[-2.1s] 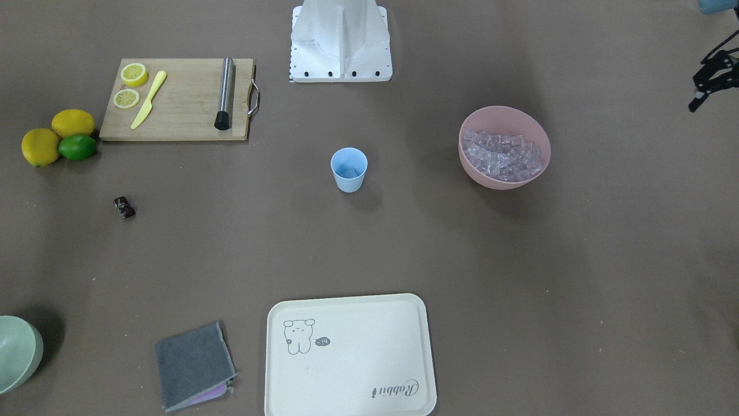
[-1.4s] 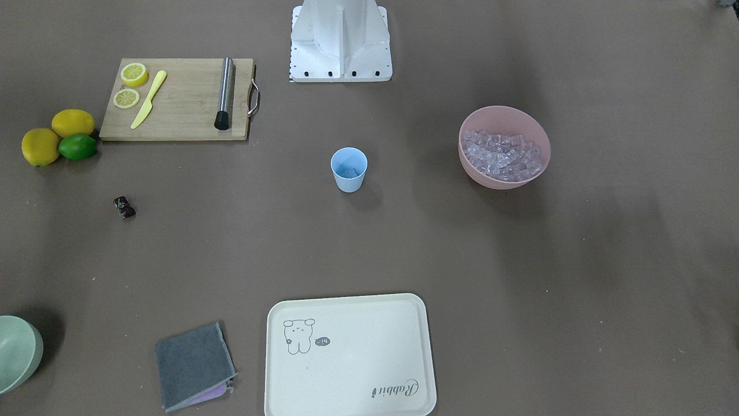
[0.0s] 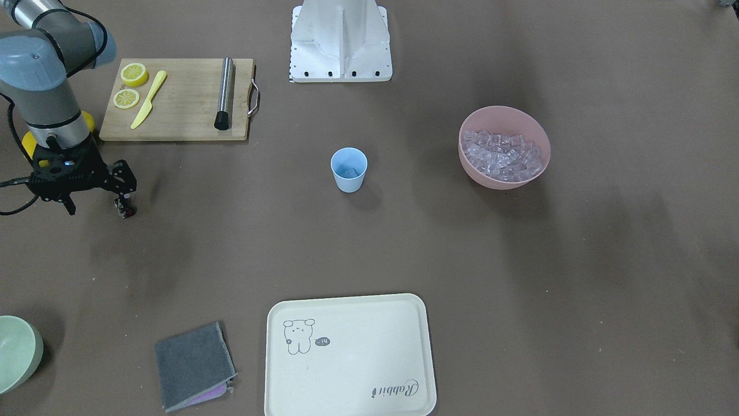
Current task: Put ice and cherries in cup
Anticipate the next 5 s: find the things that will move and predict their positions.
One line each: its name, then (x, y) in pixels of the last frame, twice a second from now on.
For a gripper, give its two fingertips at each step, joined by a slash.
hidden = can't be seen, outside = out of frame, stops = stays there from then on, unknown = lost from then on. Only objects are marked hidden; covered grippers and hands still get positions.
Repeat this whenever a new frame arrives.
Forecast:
dark cherries: (125, 208) (125, 208) (125, 208) (125, 208) (160, 205) (198, 201) (239, 192) (284, 175) (329, 158) (348, 160) (350, 171)
robot's right gripper: (129, 204)/(80, 210) (136, 204)/(96, 209) (129, 207)/(108, 210) (130, 206)/(110, 209) (125, 206)/(123, 206) (160, 206)/(159, 206) (259, 184)/(258, 184) (331, 149)/(331, 149) (339, 146)/(338, 146) (339, 147)/(338, 148) (351, 142)/(325, 147)

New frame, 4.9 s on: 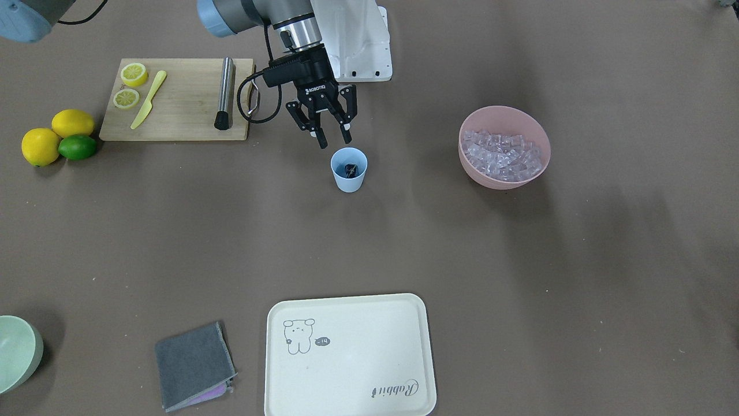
robot's right gripper: (349, 143)/(328, 148) (349, 139)/(310, 146) (294, 155)/(249, 157) (145, 175)/(87, 177) (0, 169)/outside outside outside outside outside stops

